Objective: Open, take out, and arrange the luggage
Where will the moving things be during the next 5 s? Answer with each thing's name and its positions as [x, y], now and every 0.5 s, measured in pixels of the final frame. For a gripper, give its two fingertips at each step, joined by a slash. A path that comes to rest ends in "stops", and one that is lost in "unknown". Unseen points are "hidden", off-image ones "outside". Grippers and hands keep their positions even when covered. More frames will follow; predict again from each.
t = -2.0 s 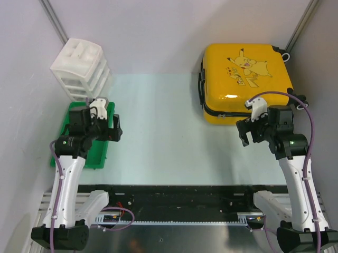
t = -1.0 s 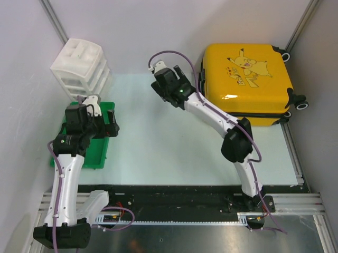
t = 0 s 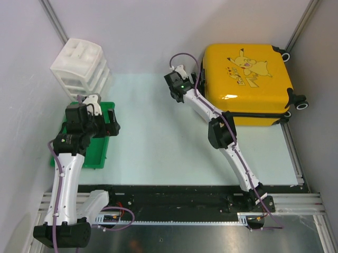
yellow Pikachu suitcase: [248, 85] [248, 85] [248, 85] [248, 85] [248, 85] [248, 85] [248, 85] [246, 85] [231, 90] [203, 100] [201, 101]
robot's left gripper: [99, 128]/[119, 126] [100, 127]/[119, 126] [100, 127]/[119, 126] [100, 126]/[119, 125] [101, 126]/[120, 124] [100, 126]/[119, 124] [100, 126]/[119, 124] [100, 126]/[119, 124] [100, 127]/[118, 123] [88, 117]/[107, 110] [75, 99]/[95, 91]
robot's right gripper: [188, 93]/[202, 88] [189, 90]/[202, 85] [179, 91]/[191, 85] [191, 85]/[203, 81] [188, 87]/[201, 82] [178, 91]/[190, 85] [190, 88]/[202, 85] [197, 88]/[197, 88] [177, 100]/[177, 100] [133, 127]/[146, 117] [141, 107]/[156, 93]

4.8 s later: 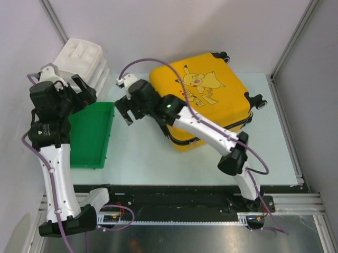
yellow Pikachu suitcase: [201, 101] [201, 101] [201, 101] [201, 101] [202, 105] [202, 107] [207, 103] stops
robot's left gripper: [74, 99]/[94, 90] [122, 122]/[137, 125] [139, 128]/[151, 136] [146, 120]/[158, 126] [148, 108]/[160, 115] [150, 129]/[160, 137] [155, 120]/[164, 124] [156, 125]/[163, 131] [163, 126]/[168, 129] [165, 123]/[168, 125] [158, 119]/[158, 119]
robot's right gripper: [125, 115]/[141, 103] [232, 94]/[246, 81] [259, 110]/[264, 92] [252, 114]/[251, 99] [253, 120]/[253, 111] [246, 135]/[248, 126] [240, 134]/[244, 127] stops

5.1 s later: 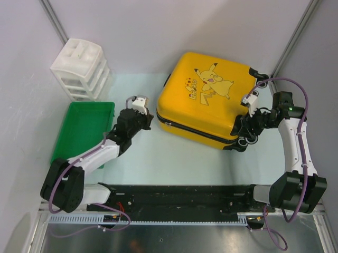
robot's left gripper: [153, 116]/[153, 116] [160, 127]/[168, 130] [162, 127]/[166, 129] [165, 121]/[168, 122] [166, 121]/[166, 121] [155, 114]/[155, 114] [161, 100]/[161, 100] [169, 92]/[169, 92] [170, 88]/[170, 88] [192, 98]/[196, 109] [167, 64]/[178, 70]
robot's right gripper: [239, 134]/[243, 128] [239, 134]/[243, 128] [239, 133]/[243, 128] [238, 133]/[242, 128] [238, 133]/[242, 128] [238, 133]/[243, 128] [242, 134]/[245, 127] [247, 134]/[251, 125] [245, 131]/[257, 117] [228, 93]/[244, 86] [259, 87]/[274, 95]

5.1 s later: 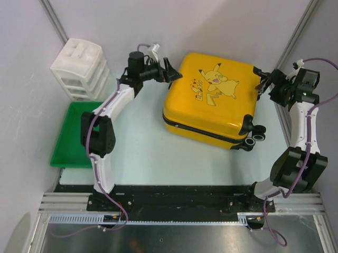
yellow Pikachu suitcase: [212, 102] [214, 103] [227, 111] [222, 112] stops
robot's left gripper: [172, 75]/[182, 76] [174, 94]/[183, 95] [192, 132]/[199, 136] [161, 133]/[167, 139] [175, 140]/[180, 145] [183, 138]/[188, 143] [182, 137]/[182, 137] [170, 133]/[173, 135] [180, 137]/[183, 141] [184, 136]/[184, 137] [181, 137]/[181, 137]
robot's right gripper: [257, 88]/[271, 97] [251, 87]/[263, 95] [251, 82]/[262, 86] [235, 78]/[248, 78] [246, 84]/[264, 81] [263, 106]/[283, 107] [268, 109]/[286, 111] [271, 104]/[289, 106] stops

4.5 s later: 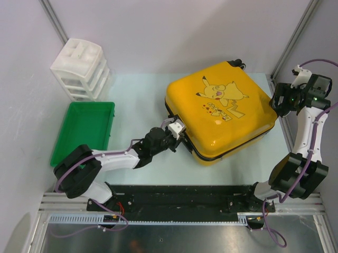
yellow Pikachu suitcase: [220, 112] [220, 112] [220, 112] [221, 109] [221, 110] [223, 112] [225, 115] [227, 118] [227, 118] [223, 115] [216, 106]
robot's left gripper: [184, 136]/[184, 136] [180, 137]/[180, 137] [167, 116]/[167, 116] [165, 93]/[165, 93] [169, 92]/[169, 92] [168, 102]/[168, 102] [175, 117]/[175, 117] [154, 72]/[164, 80] [176, 75]/[187, 81] [173, 91]/[181, 97] [165, 107]/[172, 114]
robot's right gripper: [271, 103]/[288, 105] [271, 103]/[288, 104] [276, 104]/[293, 105] [276, 105]/[292, 104] [274, 107]/[292, 104] [249, 81]/[269, 75] [189, 145]/[196, 129] [218, 126]/[234, 114] [296, 141]/[311, 146] [272, 133]/[281, 133] [260, 90]/[274, 88]

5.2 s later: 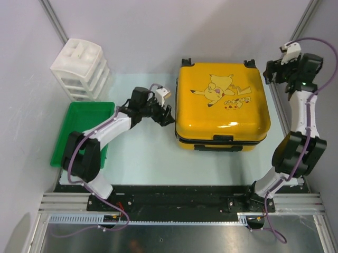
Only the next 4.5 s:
yellow Pikachu suitcase: [222, 106] [222, 106] [222, 106] [222, 106] [222, 106] [222, 106] [224, 108] [228, 112] [231, 114] [231, 114]
robot's left gripper: [166, 112]/[174, 120] [160, 134]/[168, 145] [166, 141]/[178, 148] [177, 137]/[183, 141] [176, 139]/[176, 139] [173, 137]/[173, 137] [171, 125]/[171, 125] [178, 105]/[178, 105] [167, 87]/[177, 94] [161, 48]/[175, 53]
robot's right gripper: [265, 73]/[283, 68] [230, 140]/[239, 124] [224, 158]/[230, 145] [218, 160]/[222, 146] [212, 161]/[215, 147] [214, 150]/[214, 150] [217, 155]/[217, 155] [226, 159]/[226, 159] [230, 170]/[231, 156] [226, 150]/[237, 136]

